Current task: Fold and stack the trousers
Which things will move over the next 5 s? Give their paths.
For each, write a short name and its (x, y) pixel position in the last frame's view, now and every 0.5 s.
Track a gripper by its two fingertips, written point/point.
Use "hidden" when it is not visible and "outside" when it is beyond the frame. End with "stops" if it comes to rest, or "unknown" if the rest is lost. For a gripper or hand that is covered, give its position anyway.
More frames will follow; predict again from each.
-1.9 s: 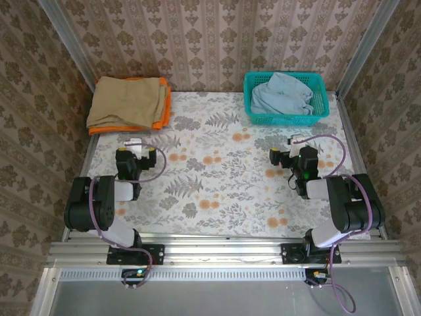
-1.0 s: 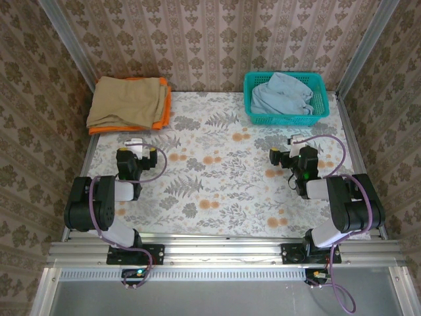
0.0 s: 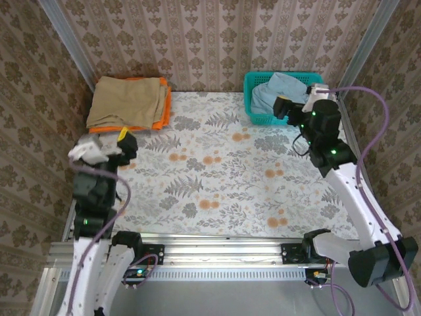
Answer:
light blue trousers: (281, 96) (281, 96) (281, 96) (280, 96) (280, 95) (279, 93) (272, 94) (250, 133) (241, 149) stops
robot's left gripper: (98, 135)/(125, 128) (134, 157)/(148, 148) (158, 170)/(169, 163) (162, 171)/(173, 164) (164, 170)/(175, 163) (166, 169)/(177, 163) (170, 165)/(182, 162) (158, 163)/(175, 159) (185, 163)/(208, 168) (227, 163)/(244, 179) (238, 162)/(247, 171)
robot's right gripper: (280, 98)/(306, 102) (281, 96)/(300, 101) (284, 94)/(303, 100) (285, 103)/(291, 105) (278, 94)/(279, 95) (267, 76)/(268, 76) (261, 31)/(262, 31) (196, 134)/(213, 121) (263, 115)/(286, 116) (271, 128)/(286, 138) (267, 132)/(270, 134)

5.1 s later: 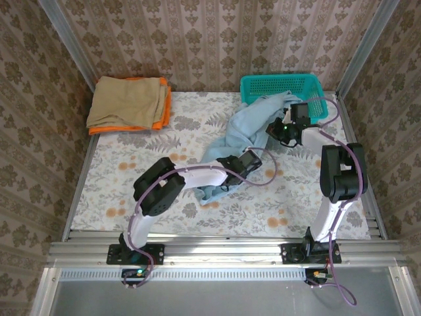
light blue trousers: (241, 149) (238, 143) (238, 139) (246, 152) (250, 159) (250, 160) (249, 161) (252, 158) (258, 158) (262, 166) (265, 173)
robot's left gripper: (234, 163)/(238, 167) (226, 155)/(226, 155) (201, 156)/(201, 156) (191, 156)/(192, 157) (184, 163)/(200, 167) (201, 172)/(216, 179) (204, 173)/(210, 176) (206, 174)/(206, 174) (205, 172)/(206, 172) (204, 171)/(219, 178) (192, 183)/(207, 184)
robot's right gripper: (267, 130)/(267, 130) (264, 110)/(265, 110) (252, 95)/(253, 95) (251, 122)/(251, 122) (269, 159)/(291, 159) (259, 114)/(281, 120) (258, 119)/(259, 119) (258, 106)/(259, 106) (287, 103)/(288, 103) (313, 134)/(332, 141) (284, 147)/(301, 151)

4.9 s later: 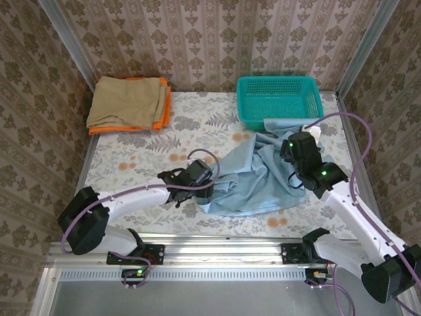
light blue trousers: (265, 173) (265, 173) (220, 179) (221, 177) (221, 176) (220, 176) (220, 176) (215, 181) (210, 185) stops
robot's left gripper: (192, 183)/(209, 186) (201, 179)/(202, 179) (145, 135)/(146, 135) (128, 141)/(151, 133) (161, 199)/(181, 191) (132, 198)/(145, 181) (178, 174)/(195, 168) (169, 177)/(182, 166) (139, 191)/(151, 177) (150, 174)/(164, 163) (152, 174)/(166, 163)
robot's right gripper: (289, 143)/(307, 148) (281, 151)/(298, 154) (273, 152)/(289, 155) (271, 155)/(288, 158) (262, 161)/(279, 163) (279, 158)/(297, 165) (262, 177)/(275, 181) (264, 172)/(280, 178) (275, 170)/(291, 178) (271, 169)/(282, 174) (228, 125)/(239, 126)

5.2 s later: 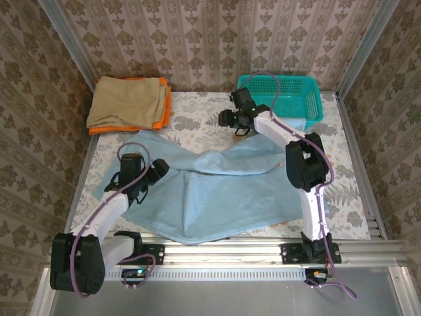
robot's right gripper: (223, 120)/(234, 121) (232, 110)/(245, 111) (288, 113)/(301, 121) (299, 137)/(303, 140) (302, 122)/(302, 123) (312, 141)/(312, 141) (308, 167)/(319, 175) (301, 179)/(315, 193) (302, 183)/(304, 189) (310, 173)/(310, 174) (309, 154)/(310, 154)

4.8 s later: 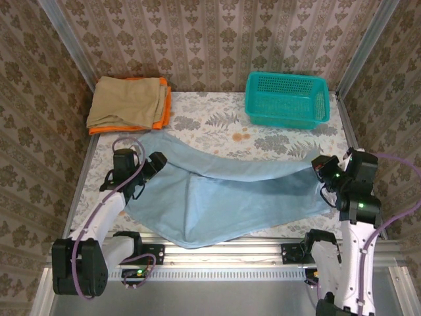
light blue trousers: (207, 191) (206, 193) (209, 192) (208, 192) (208, 192) (208, 193) (208, 193) (198, 187) (192, 185) stops
robot's left gripper: (151, 170)/(164, 158) (150, 170)/(163, 158) (152, 165)/(164, 153) (152, 144)/(167, 134) (168, 133)/(183, 135) (171, 143)/(172, 143) (160, 148)/(161, 148) (125, 135)/(125, 135) (114, 129)/(115, 129) (117, 128)/(118, 128) (115, 125)/(116, 124)
robot's right gripper: (314, 160)/(315, 160) (306, 163)/(306, 163) (306, 133)/(312, 139) (300, 137)/(312, 145) (293, 146)/(304, 155) (289, 148)/(300, 156) (289, 145)/(299, 153) (288, 146)/(298, 154) (278, 155)/(289, 163) (268, 171)/(273, 175) (293, 145)/(293, 145)

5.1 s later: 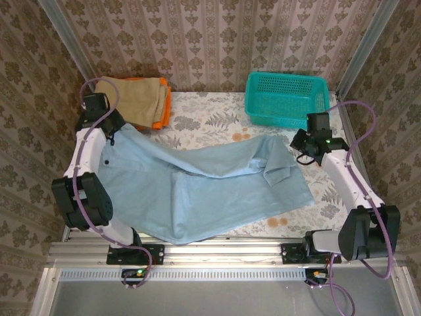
robot's left gripper: (115, 123)/(116, 123) (117, 119)/(117, 119) (123, 127)/(123, 127) (138, 148)/(151, 139) (147, 151)/(148, 151) (139, 137)/(140, 137) (142, 136)/(156, 128) (159, 179)/(175, 173) (159, 171)/(174, 163) (158, 167)/(172, 159) (147, 167)/(160, 156)
robot's right gripper: (298, 142)/(300, 143) (271, 166)/(280, 176) (270, 164)/(273, 166) (277, 156)/(277, 156) (287, 149)/(287, 149) (313, 127)/(314, 127) (309, 138)/(321, 145) (258, 182)/(258, 182) (278, 198)/(278, 198) (271, 188)/(271, 188) (222, 187)/(223, 187)

